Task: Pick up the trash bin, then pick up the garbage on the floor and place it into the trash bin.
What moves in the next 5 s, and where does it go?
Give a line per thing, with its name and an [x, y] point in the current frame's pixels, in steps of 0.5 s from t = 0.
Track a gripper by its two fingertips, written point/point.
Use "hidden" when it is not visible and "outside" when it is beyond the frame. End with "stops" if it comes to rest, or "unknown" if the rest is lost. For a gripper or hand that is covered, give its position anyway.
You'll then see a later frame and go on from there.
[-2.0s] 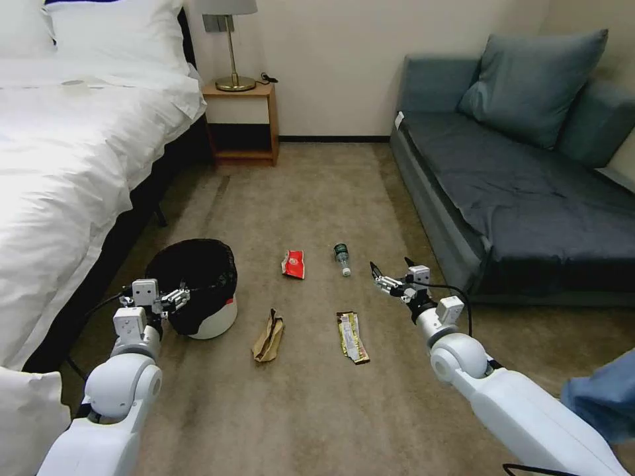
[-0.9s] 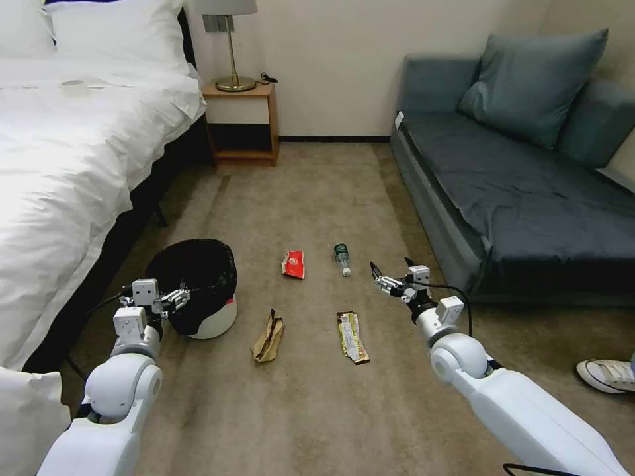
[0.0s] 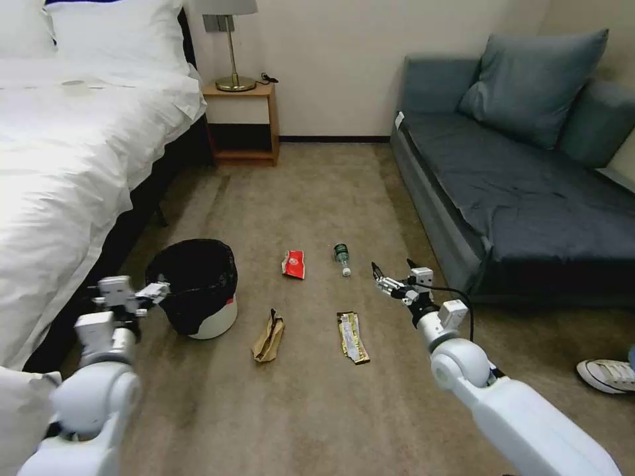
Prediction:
trash bin with black liner: [192, 289] [192, 289] [192, 289] [192, 289] [192, 289] [192, 291] [179, 324] stops
yellow snack wrapper: [352, 337] [352, 337] [352, 337] [352, 337] [352, 338] [352, 340] [357, 378] stops
brown paper bag: [268, 338] [268, 338] [268, 338] [268, 338] [268, 339] [268, 341] [264, 381] stops
robot's left gripper: [111, 279]/[162, 273] outside/[62, 250] outside/[57, 260] outside/[67, 258] [0, 280]/[67, 258] outside/[63, 257] outside/[64, 257] outside/[43, 278] [11, 306]/[73, 287] [60, 305]/[110, 290] [121, 297]/[161, 287]
robot's right gripper: [408, 261]/[373, 264] [453, 270]/[411, 265] [450, 280]/[409, 275] [449, 270]/[407, 269] [448, 271]/[406, 270] [440, 273]/[400, 273] [437, 273]/[397, 274] [435, 273]/[395, 273] [435, 279]/[395, 280] [429, 286]/[390, 286] [423, 284]/[386, 282]

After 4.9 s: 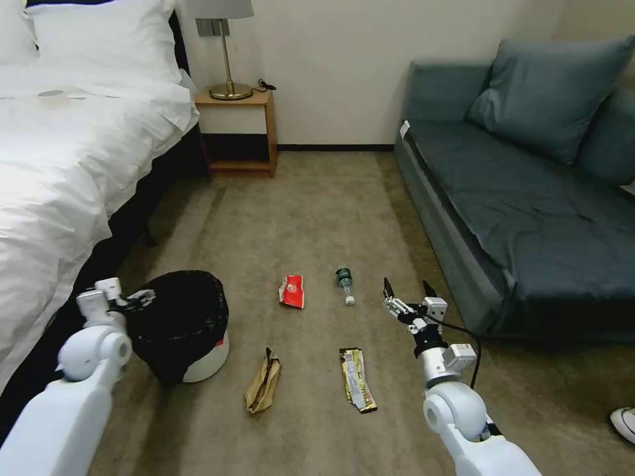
trash bin with black liner: [177, 326] [177, 326] [179, 324] [181, 321] [186, 316] [193, 309] [200, 301] [190, 300] [183, 300] [182, 303] [182, 305]
robot's left gripper: [110, 299]/[152, 289] [117, 300]/[157, 292] [113, 303]/[152, 295] [128, 311]/[150, 306] [137, 305]/[148, 303] [149, 288]/[154, 288] [159, 275]/[161, 275] [142, 265]/[145, 265] stops
robot's right gripper: [424, 283]/[386, 281] [425, 282]/[388, 279] [415, 274]/[379, 270] [417, 268]/[381, 264] [411, 267]/[376, 262] [413, 266]/[378, 261] [422, 269]/[387, 264] [422, 279]/[387, 275] [422, 300]/[386, 300] [392, 342]/[359, 351] [375, 363]/[344, 375]

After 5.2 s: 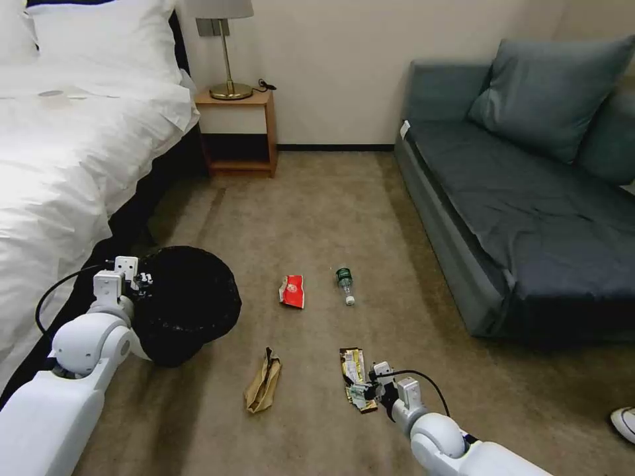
trash bin with black liner: [184, 304] [182, 305] [180, 305] [180, 303] [179, 302] [182, 305] [189, 308] [195, 310] stops
yellow snack wrapper: [357, 380] [357, 380] [357, 379] [357, 376] [359, 366] [350, 340] [302, 313] [227, 299] [197, 288] [197, 278] [197, 269]
robot's left gripper: [143, 269]/[145, 269] [139, 271]/[142, 271] [139, 269]/[142, 269] [138, 266]/[141, 266] [139, 266]/[142, 267] [139, 269]/[142, 269] [149, 271]/[152, 271] [157, 274]/[160, 274] [163, 274]/[166, 274] [165, 275]/[167, 275] [159, 274]/[162, 275]
robot's right gripper: [374, 365]/[344, 376] [367, 375]/[338, 387] [366, 376]/[339, 387] [360, 378]/[349, 382] [357, 375]/[356, 375] [348, 346]/[348, 346] [304, 315]/[304, 316] [227, 314]/[227, 314] [180, 304]/[180, 304] [195, 290]/[195, 290] [203, 283]/[196, 289]

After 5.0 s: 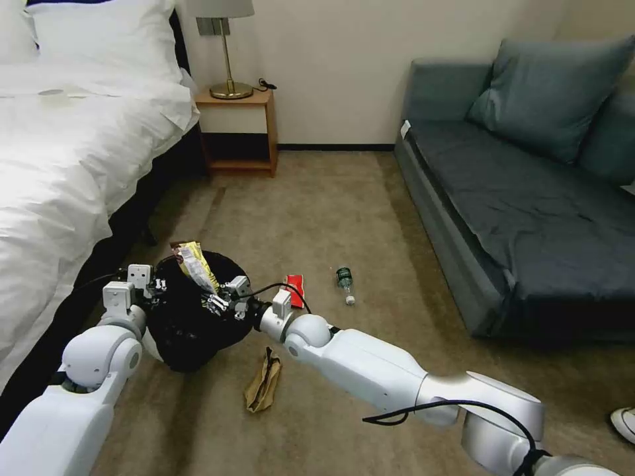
yellow snack wrapper: [197, 269] [196, 282] hidden hidden hidden hidden hidden hidden hidden hidden hidden
robot's left gripper: [159, 274]/[162, 275] [160, 274]/[163, 274] [150, 273]/[153, 273] [141, 271]/[144, 271] [138, 272]/[141, 272] [146, 277]/[149, 277] [147, 277]/[149, 277] [148, 278]/[151, 278] [148, 276]/[150, 276] stops
robot's right gripper: [203, 283]/[196, 289] [211, 275]/[188, 294] [219, 276]/[187, 300] [268, 290]/[238, 308] [287, 327]/[259, 345] [290, 358]/[263, 378] [286, 370]/[259, 390] [283, 370]/[256, 390] [277, 375]/[250, 397] [272, 378]/[246, 400] [261, 387]/[251, 396]

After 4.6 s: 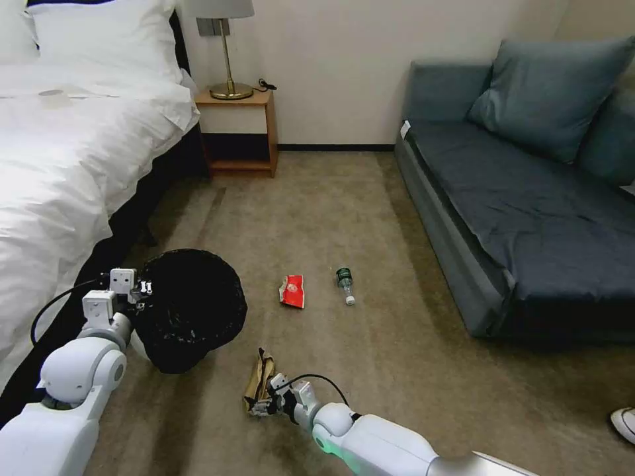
brown paper bag: [260, 383] [256, 384] [255, 379] [271, 349] [286, 309] [286, 272] [255, 270] [218, 287] [211, 306] [208, 309] [205, 313]
robot's left gripper: [145, 275]/[148, 275] [144, 273]/[147, 273] [146, 272]/[149, 272] [148, 273]/[151, 274] [151, 275]/[154, 276] [150, 275]/[153, 275] [150, 274]/[152, 274] [155, 277]/[158, 277] [158, 277]/[160, 277] [153, 276]/[156, 276] [150, 271]/[153, 271]
robot's right gripper: [270, 378]/[246, 399] [259, 388]/[252, 395] [258, 390]/[258, 391] [279, 360]/[279, 360] [293, 321]/[293, 321] [301, 268]/[301, 268] [253, 282]/[253, 282] [223, 293]/[223, 293] [227, 296]/[216, 303] [259, 267]/[229, 283] [314, 263]/[283, 276]

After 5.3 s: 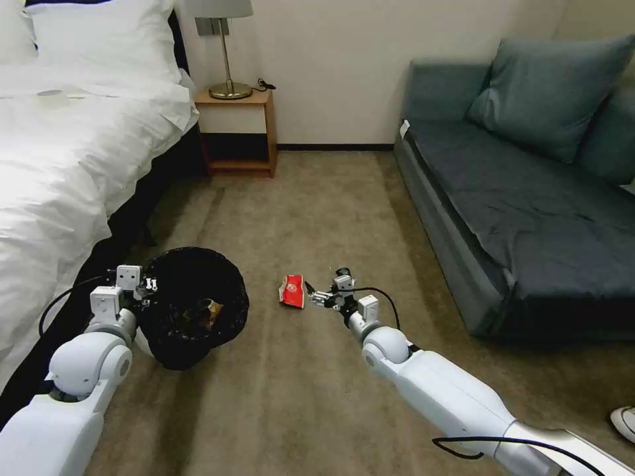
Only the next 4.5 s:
robot's right gripper: [339, 274]/[309, 284] [351, 284]/[321, 292] [348, 283]/[318, 290] [347, 284]/[317, 292] [345, 285]/[316, 293] [345, 287]/[316, 295] [344, 288]/[315, 297] [342, 289]/[313, 298] stops

